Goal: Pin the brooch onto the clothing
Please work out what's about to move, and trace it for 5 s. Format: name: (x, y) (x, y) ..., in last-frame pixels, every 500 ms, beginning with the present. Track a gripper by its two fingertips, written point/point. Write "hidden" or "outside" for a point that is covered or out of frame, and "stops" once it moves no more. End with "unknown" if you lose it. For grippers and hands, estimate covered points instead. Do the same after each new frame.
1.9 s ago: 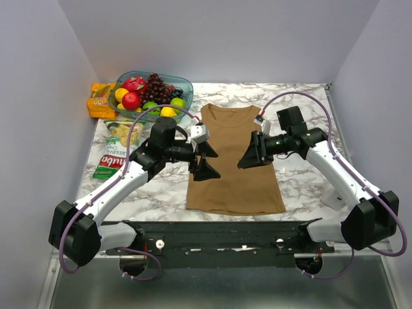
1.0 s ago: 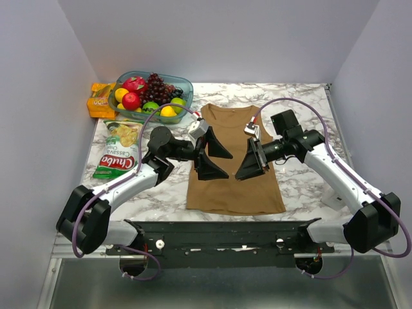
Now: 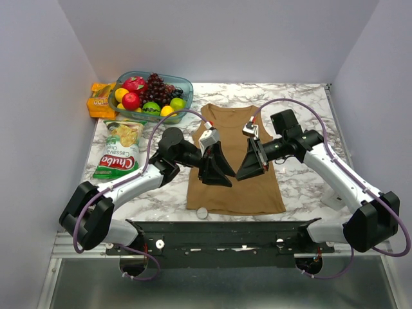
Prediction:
round brooch: (202, 212) (189, 227) (189, 227) (189, 227) (189, 227) (189, 227) (189, 227) (192, 227) (198, 227) stops
robot's left gripper: (236, 176)/(233, 184) (233, 162)/(233, 175) (174, 135)/(191, 140) (154, 141)/(174, 142) stops
robot's right gripper: (236, 177)/(237, 179) (233, 175)/(239, 177) (200, 208)/(214, 203) (178, 223)/(195, 223) (182, 224)/(199, 227) (186, 226)/(201, 229) (186, 227)/(197, 228) (193, 226)/(202, 227) (199, 221)/(210, 222) (193, 226)/(207, 227) (191, 228)/(205, 228)

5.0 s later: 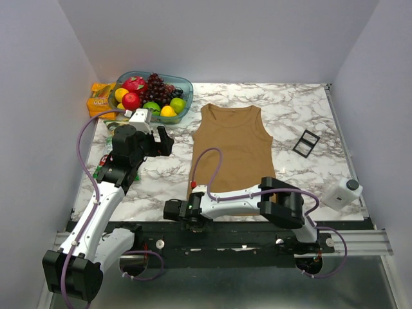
round brooch: (196, 227) (196, 227) hidden hidden (219, 180) (218, 178) stops
robot's left gripper: (153, 138)/(173, 140) (153, 138)/(173, 140) (153, 138)/(173, 140) (157, 139)/(177, 141) (184, 140)/(196, 150) (204, 150)/(205, 162) (214, 159)/(210, 173) (218, 167)/(214, 174) (215, 160)/(211, 177) (216, 162)/(218, 181) (218, 163)/(220, 178)
robot's right gripper: (190, 228)/(206, 228) (194, 228)/(204, 228) (198, 217)/(208, 217) (211, 188)/(221, 189) (213, 176)/(221, 176) (214, 176)/(217, 176) (215, 173)/(216, 173) stops

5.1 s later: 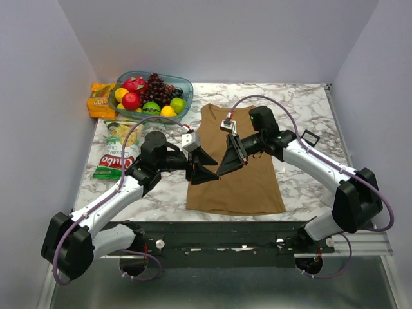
round brooch: (220, 177) (220, 178) (221, 178) (222, 176) (222, 174) hidden hidden (202, 144) hidden hidden hidden
robot's left gripper: (218, 164)/(220, 177) (220, 169)/(220, 177) (220, 176)/(220, 178) (220, 176)/(221, 178) (220, 173)/(221, 174) (218, 176)/(219, 177) (217, 175)/(217, 175) (182, 147)/(195, 151) (162, 138)/(177, 138) stops
robot's right gripper: (218, 173)/(218, 175) (218, 174)/(218, 176) (220, 176)/(221, 178) (219, 176)/(221, 179) (222, 177)/(227, 177) (226, 174)/(232, 171) (222, 173)/(228, 170) (207, 150)/(219, 146) (198, 153)/(210, 148) (197, 149)/(207, 143) (200, 147)/(205, 145)

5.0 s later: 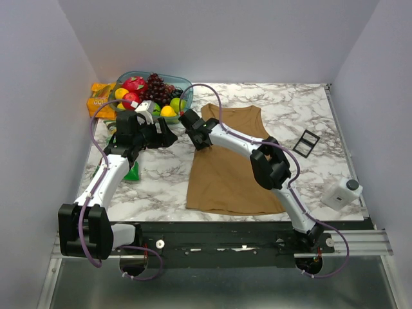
round brooch: hidden hidden hidden hidden (211, 138) (205, 134) (202, 138) (204, 142) (217, 155) (220, 167) (220, 169)
robot's left gripper: (162, 137)/(177, 137) (163, 137)/(177, 137) (164, 137)/(178, 137) (169, 136)/(182, 137) (191, 134)/(195, 138) (200, 140)/(202, 145) (201, 140)/(201, 143) (202, 143)/(202, 143) (216, 158)/(216, 158) (219, 170)/(219, 170) (219, 171)/(219, 171)
robot's right gripper: (201, 147)/(204, 145) (203, 145)/(204, 144) (206, 144)/(206, 144) (218, 143)/(218, 143) (210, 144)/(210, 144) (209, 137)/(209, 137) (205, 142)/(205, 142) (205, 145)/(206, 145) (219, 156)/(226, 152) (220, 169)/(225, 166) (219, 169)/(221, 168)

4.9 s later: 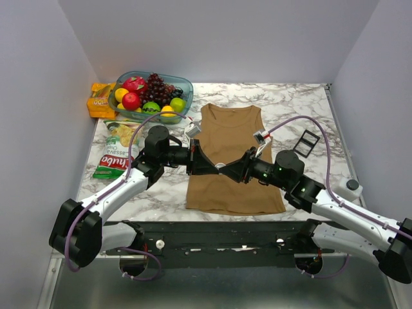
round brooch: (220, 169) (219, 170) (219, 171) (220, 169) (211, 156) (202, 139) hidden hidden hidden hidden hidden
robot's left gripper: (219, 171)/(219, 171) (219, 172)/(219, 172) (218, 174)/(218, 174) (220, 171)/(220, 171) (209, 157)/(209, 157) (201, 140)/(201, 140) (202, 134)/(202, 134) (204, 139)/(204, 139) (205, 143)/(205, 143) (210, 142)/(210, 142) (215, 142)/(215, 142)
robot's right gripper: (219, 169)/(222, 167) (219, 170)/(221, 169) (219, 171)/(219, 171) (222, 172)/(226, 170) (231, 167)/(240, 164) (241, 151)/(253, 152) (246, 150)/(258, 151) (254, 153)/(265, 154) (254, 158)/(265, 159) (252, 162)/(263, 163) (250, 167)/(261, 168)

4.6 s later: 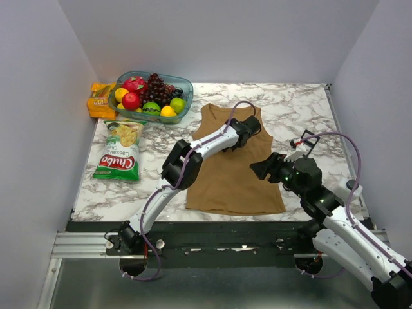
robot's left gripper: (210, 143)/(210, 143) (217, 141)/(217, 141) (210, 141)/(210, 141) (205, 142)/(205, 142) (209, 144)/(209, 144) (211, 145)/(211, 145) (217, 146)/(217, 146) (222, 143)/(222, 143) (216, 142)/(216, 142) (218, 141)/(218, 141) (215, 143)/(215, 143)
robot's right gripper: (252, 164)/(263, 165) (250, 167)/(261, 169) (250, 169)/(260, 171) (250, 169)/(260, 170) (250, 170)/(260, 171) (250, 169)/(260, 170) (250, 171)/(260, 172) stops

